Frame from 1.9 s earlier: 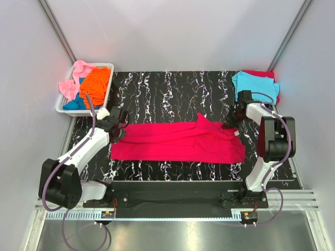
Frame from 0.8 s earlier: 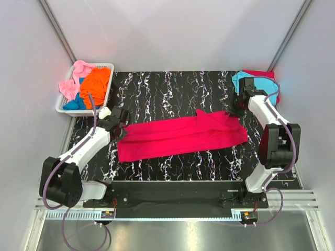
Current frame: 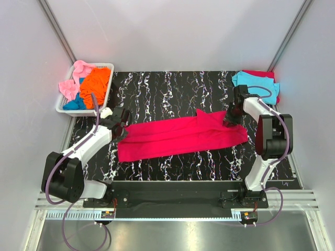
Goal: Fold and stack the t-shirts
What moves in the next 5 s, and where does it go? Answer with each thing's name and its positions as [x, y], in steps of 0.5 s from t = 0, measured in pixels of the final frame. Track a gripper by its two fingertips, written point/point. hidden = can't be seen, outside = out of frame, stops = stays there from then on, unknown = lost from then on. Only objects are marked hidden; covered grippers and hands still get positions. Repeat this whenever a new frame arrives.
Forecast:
crimson t-shirt with white tag: [184, 136] [184, 136] [182, 139] [182, 139] [182, 139] [182, 139] [183, 138] [184, 137] [184, 135] [180, 129] [179, 129]
left gripper: [124, 138]/[128, 132] [124, 138]/[128, 132] [123, 138]/[128, 132] [123, 138]/[128, 132] [124, 138]/[129, 132] [124, 138]/[129, 132] [122, 136]/[127, 131] [120, 134]/[126, 129] [118, 129]/[124, 125] [117, 110]/[122, 108] [118, 107]/[122, 104]
right gripper: [223, 123]/[227, 127] [223, 124]/[227, 127] [221, 137]/[227, 142] [220, 125]/[233, 134] [224, 124]/[233, 129] [225, 119]/[232, 125] [221, 114]/[226, 119] [216, 109]/[221, 112] [212, 103]/[216, 105] [212, 91]/[215, 94] [208, 95]/[212, 97]

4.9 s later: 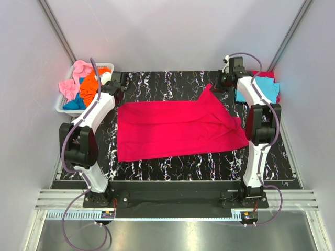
crimson t-shirt with white tag: [180, 128] [175, 136] [175, 136] [176, 137] [177, 137] [177, 137] [177, 137] [177, 137] [180, 134] [183, 129] [183, 125]
left gripper: [118, 106]/[122, 104] [118, 111]/[122, 109] [118, 111]/[122, 109] [117, 113]/[122, 111] [117, 114]/[121, 112] [117, 115]/[121, 113] [117, 115]/[121, 113] [116, 116]/[120, 114] [116, 113]/[120, 111] [117, 108]/[121, 106] [117, 107]/[121, 105]
right gripper: [210, 89]/[214, 92] [193, 134]/[199, 135] [199, 138]/[207, 139] [198, 136]/[206, 137] [196, 132]/[203, 133] [196, 131]/[202, 131] [196, 131]/[203, 131] [200, 125]/[207, 125] [212, 104]/[217, 105] [222, 83]/[226, 85] [220, 79]/[224, 81]

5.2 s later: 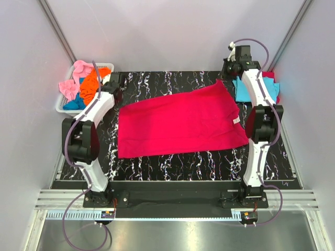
crimson t-shirt with white tag: [183, 123] [183, 129] [183, 132] stops
left gripper: [117, 107]/[121, 105] [116, 118]/[122, 115] [116, 126]/[122, 122] [116, 131]/[123, 125] [115, 137]/[124, 127] [118, 138]/[129, 128] [124, 134]/[134, 125] stops
right gripper: [219, 78]/[223, 79] [226, 98]/[230, 100] [231, 113]/[236, 116] [231, 115]/[238, 120] [231, 115]/[240, 123] [226, 115]/[237, 124] [217, 115]/[224, 120] [213, 116]/[220, 119] [213, 117]/[220, 120] [214, 119]/[222, 121] [213, 124]/[222, 126]

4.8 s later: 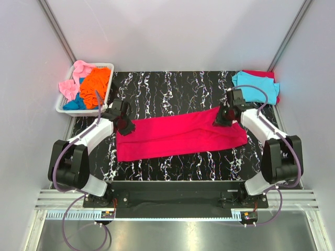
left gripper: [125, 135]/[135, 127] [126, 135]/[137, 128] [127, 135]/[138, 128] [127, 135]/[138, 128] [127, 135]/[138, 128] [128, 135]/[139, 128] [128, 135]/[139, 128] [128, 135]/[139, 128] [128, 135]/[139, 128] [129, 135]/[140, 129] [131, 136]/[142, 130]
right gripper: [213, 124]/[222, 126] [213, 124]/[221, 126] [211, 117]/[219, 119] [211, 115]/[219, 117] [212, 117]/[220, 119] [213, 118]/[221, 120] [214, 119]/[221, 120] [213, 120]/[220, 121] [213, 120]/[221, 122] [215, 122]/[223, 123] [212, 142]/[222, 144]

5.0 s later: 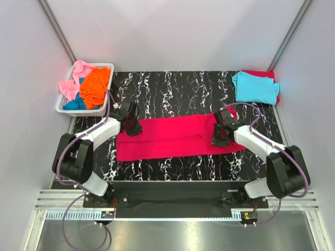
left gripper: [131, 136]/[142, 130] [132, 137]/[143, 132] [135, 131]/[146, 127] [134, 132]/[145, 129] [135, 132]/[146, 129] [138, 140]/[149, 138] [143, 150]/[153, 149] [151, 159]/[161, 161] [165, 152]/[175, 155] [168, 126]/[177, 126] [175, 113]/[183, 111]
right gripper: [212, 144]/[221, 146] [213, 144]/[223, 147] [207, 134]/[218, 137] [207, 132]/[222, 137] [215, 133]/[227, 139] [212, 123]/[223, 128] [208, 109]/[217, 113] [204, 98]/[212, 101] [205, 94]/[213, 98] [211, 107]/[218, 110] [196, 133]/[205, 134]

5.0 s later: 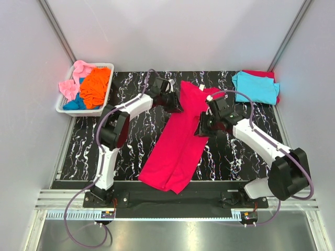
crimson t-shirt with white tag: [182, 138] [182, 138] [182, 138] [181, 137] [179, 137] [175, 134] [175, 128] [175, 125] stops
left gripper: [175, 112]/[183, 110] [184, 104]/[192, 101] [185, 109]/[192, 107] [182, 106]/[190, 104] [175, 103]/[182, 100] [164, 99]/[171, 95] [158, 96]/[165, 92] [155, 93]/[162, 89] [150, 94]/[155, 89] [141, 144]/[149, 138] [146, 158]/[154, 153]
right gripper: [195, 134]/[204, 136] [182, 153]/[192, 152] [179, 161]/[190, 159] [180, 166]/[190, 164] [181, 165]/[190, 162] [183, 161]/[193, 158] [185, 153]/[194, 151] [186, 148]/[195, 147] [191, 143]/[199, 143] [198, 151]/[207, 155] [196, 157]/[205, 161]

